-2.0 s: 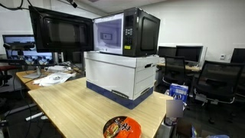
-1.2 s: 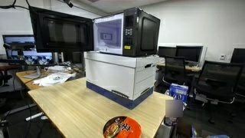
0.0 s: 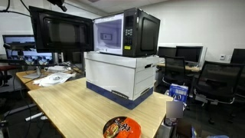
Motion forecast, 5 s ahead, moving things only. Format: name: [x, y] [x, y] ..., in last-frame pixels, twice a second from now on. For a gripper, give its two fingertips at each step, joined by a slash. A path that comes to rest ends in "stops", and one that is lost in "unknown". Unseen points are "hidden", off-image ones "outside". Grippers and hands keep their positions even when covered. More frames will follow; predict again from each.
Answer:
gripper: [66, 11]/[65, 11] [57, 4]/[57, 4] outside [41, 5]/[37, 6] [42, 4]/[37, 6] outside/[32, 2] outside [29, 3]/[20, 2] [30, 11]/[29, 10] [41, 12]/[40, 12] [49, 12]/[49, 12]

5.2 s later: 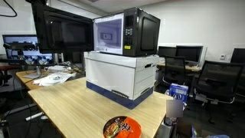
black microwave door with green stripe: [65, 31] [78, 31] [90, 30] [99, 31] [103, 32] [106, 33] stops
gripper: [51, 11]/[51, 11] [61, 11]/[61, 11] [84, 10]/[84, 10] [99, 20]/[98, 20] [103, 19]/[102, 19] [110, 19]/[110, 19] [112, 20]/[112, 20] [96, 28]/[96, 29] [88, 28]/[88, 29] [74, 37]/[73, 37] [62, 31]/[57, 30]

